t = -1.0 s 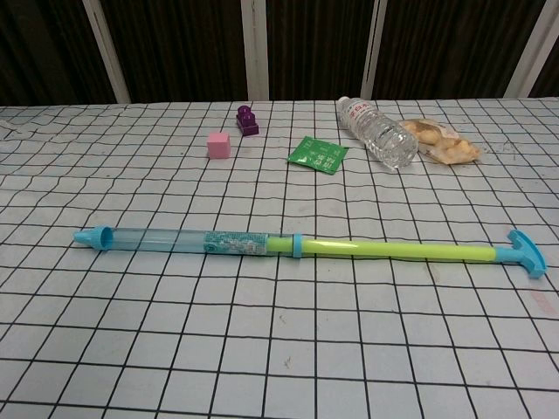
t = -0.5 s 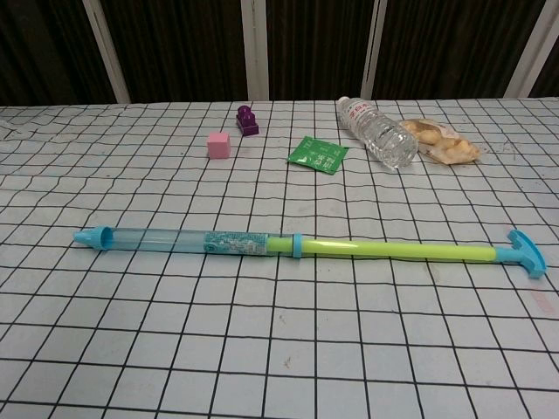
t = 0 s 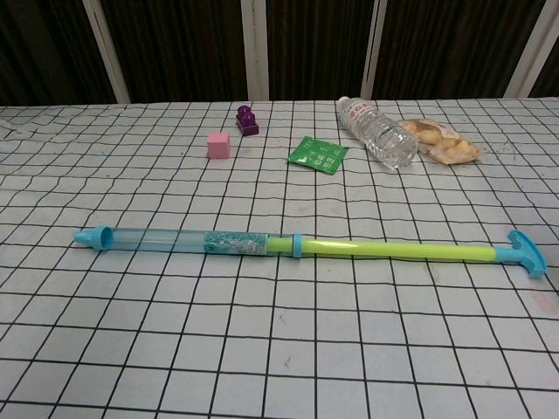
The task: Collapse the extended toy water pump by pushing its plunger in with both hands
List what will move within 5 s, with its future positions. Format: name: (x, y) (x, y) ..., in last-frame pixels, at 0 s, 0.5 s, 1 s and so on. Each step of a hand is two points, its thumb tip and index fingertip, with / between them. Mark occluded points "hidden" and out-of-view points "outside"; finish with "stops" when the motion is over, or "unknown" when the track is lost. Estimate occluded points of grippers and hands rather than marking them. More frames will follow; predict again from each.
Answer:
blue and green toy water pump: (309, 247) (309, 247) (309, 247) (309, 247) (308, 246) (307, 244) (303, 240) (307, 238) (313, 237) (317, 237) (318, 237)
left robot hand: outside outside outside outside outside outside outside (64, 223)/(90, 175) (131, 239)/(141, 208) (123, 242)/(130, 218) (128, 243)/(133, 225)
right robot hand: outside (515, 251)/(502, 214) (486, 264)/(476, 230) (488, 263)/(483, 236) (494, 263)/(492, 243) (493, 262)/(492, 243) (491, 257)/(487, 238) (495, 252)/(493, 235) (500, 249)/(498, 232) (506, 251)/(502, 233) (506, 251)/(503, 233)

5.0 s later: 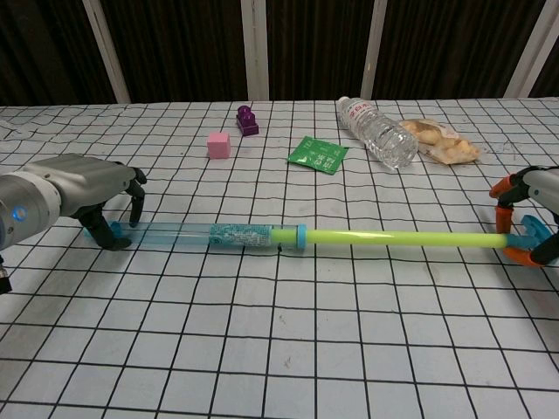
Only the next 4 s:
blue and green toy water pump: (318, 237) (315, 223) (310, 219) (306, 220) (302, 223) (303, 226) (316, 229) (332, 236) (321, 229)
left robot hand: (128, 243)/(133, 225) (126, 230)/(130, 211) (131, 225)/(136, 207) (144, 225)/(150, 207) (159, 225)/(163, 205) (165, 229)/(169, 209) (163, 235)/(173, 203) (131, 250)/(167, 166) (82, 246)/(123, 152)
right robot hand: (506, 251)/(503, 233) (501, 237)/(498, 220) (487, 234)/(483, 216) (465, 236)/(461, 217) (440, 243)/(436, 222) (425, 245)/(424, 224) (426, 240)/(424, 211) (473, 234)/(443, 159) (533, 237)/(500, 151)

